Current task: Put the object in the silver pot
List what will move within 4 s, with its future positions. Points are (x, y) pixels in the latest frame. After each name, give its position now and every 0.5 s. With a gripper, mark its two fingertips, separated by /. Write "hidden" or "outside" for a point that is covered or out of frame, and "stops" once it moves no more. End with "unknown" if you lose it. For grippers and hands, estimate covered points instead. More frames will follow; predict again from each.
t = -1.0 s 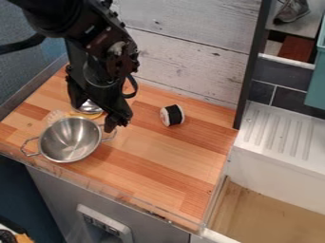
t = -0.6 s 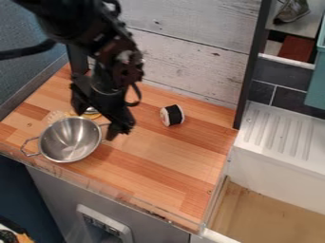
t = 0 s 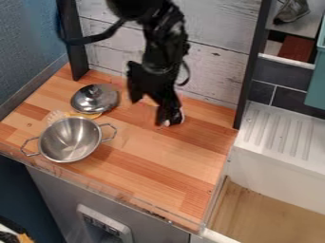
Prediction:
black and white toy sushi roll: (172, 115) (172, 115) (171, 115) (169, 114) (146, 94) (89, 105) (61, 125) (63, 135) (64, 137)
black robot gripper: (134, 102)/(159, 125) (146, 103)/(168, 122) (153, 114)/(171, 130) (155, 118)/(169, 129) (133, 101)/(148, 111) (77, 114)/(95, 122) (48, 134)/(68, 141) (48, 145)/(69, 152) (49, 145)/(74, 153)

